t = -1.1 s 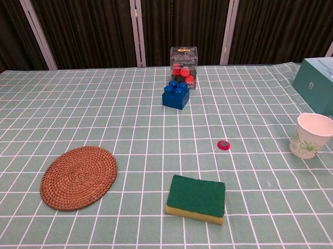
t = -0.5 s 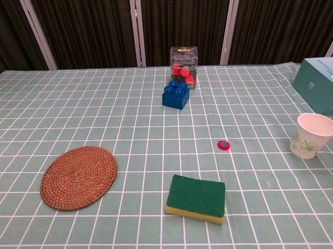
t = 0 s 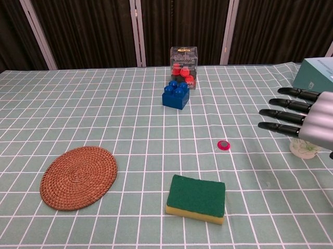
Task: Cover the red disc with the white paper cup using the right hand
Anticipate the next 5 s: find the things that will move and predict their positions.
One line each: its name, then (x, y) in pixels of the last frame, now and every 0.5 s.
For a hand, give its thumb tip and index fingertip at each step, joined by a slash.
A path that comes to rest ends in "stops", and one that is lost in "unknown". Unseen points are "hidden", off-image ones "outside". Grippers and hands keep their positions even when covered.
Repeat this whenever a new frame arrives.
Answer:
white paper cup: (311, 135) (311, 135) (309, 132) (291, 129) (265, 128) (271, 146) (271, 139) (271, 139) (270, 138) (264, 128) (240, 109)
right robot hand: (330, 156)/(258, 125) (326, 156)/(268, 141) (315, 148)/(273, 135) (292, 143)/(259, 127) (264, 141)/(233, 116) (280, 165)/(226, 125) (288, 163)/(225, 128) (282, 157)/(224, 131) (272, 153)/(225, 133) (261, 143)/(220, 119) (234, 122)/(206, 84)

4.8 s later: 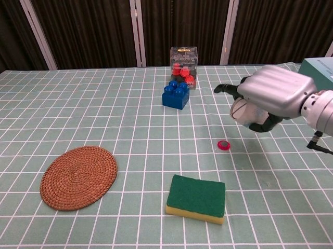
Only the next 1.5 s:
white paper cup: (253, 109) (221, 108) (216, 119) (220, 128)
right robot hand: (249, 127)/(214, 91) (210, 115)/(195, 72) (206, 125)/(191, 85) (212, 139)/(194, 94)

